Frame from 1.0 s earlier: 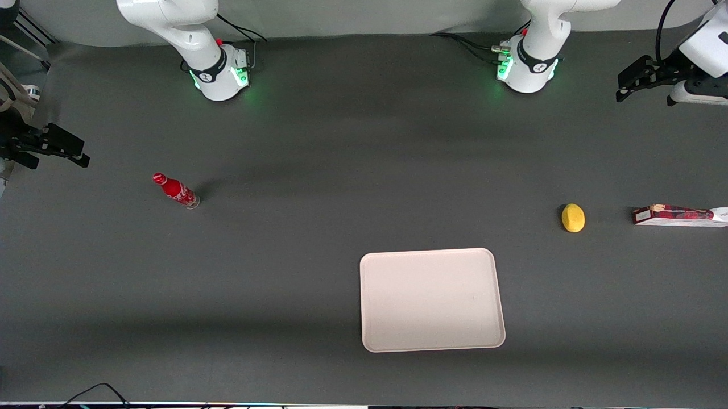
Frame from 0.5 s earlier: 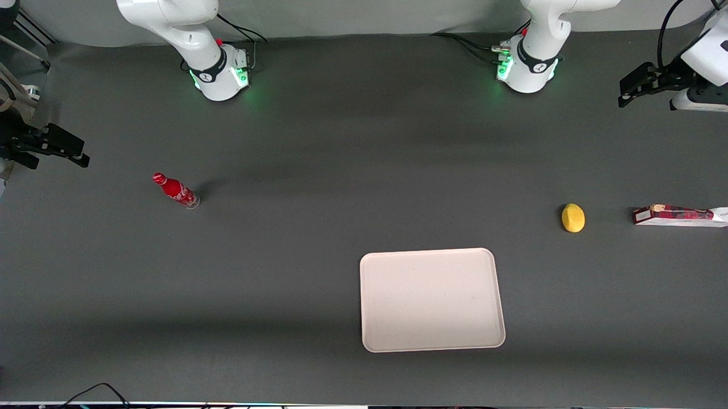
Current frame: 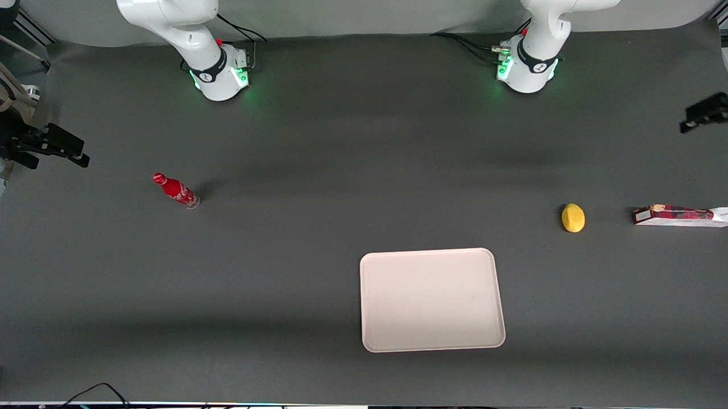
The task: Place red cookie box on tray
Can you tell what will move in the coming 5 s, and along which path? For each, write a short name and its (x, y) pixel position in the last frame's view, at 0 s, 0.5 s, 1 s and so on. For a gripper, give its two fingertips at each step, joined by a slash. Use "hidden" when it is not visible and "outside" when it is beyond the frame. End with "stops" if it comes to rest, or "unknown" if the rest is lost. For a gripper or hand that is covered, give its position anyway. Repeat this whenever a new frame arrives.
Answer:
red cookie box: (682, 216) (682, 216) (682, 216) (682, 216) (682, 219) (690, 214) (682, 204) (617, 207) (536, 245) (494, 280) (490, 286)
gripper: (680, 129)/outside outside (701, 187)/(723, 215) (684, 200)/(701, 228) (671, 212)/(681, 228) (677, 218)/(679, 221) (691, 201)/(694, 204) (603, 212)/(607, 213) (529, 253)/(533, 253) (489, 288)/(493, 287) (484, 292)/(503, 291)

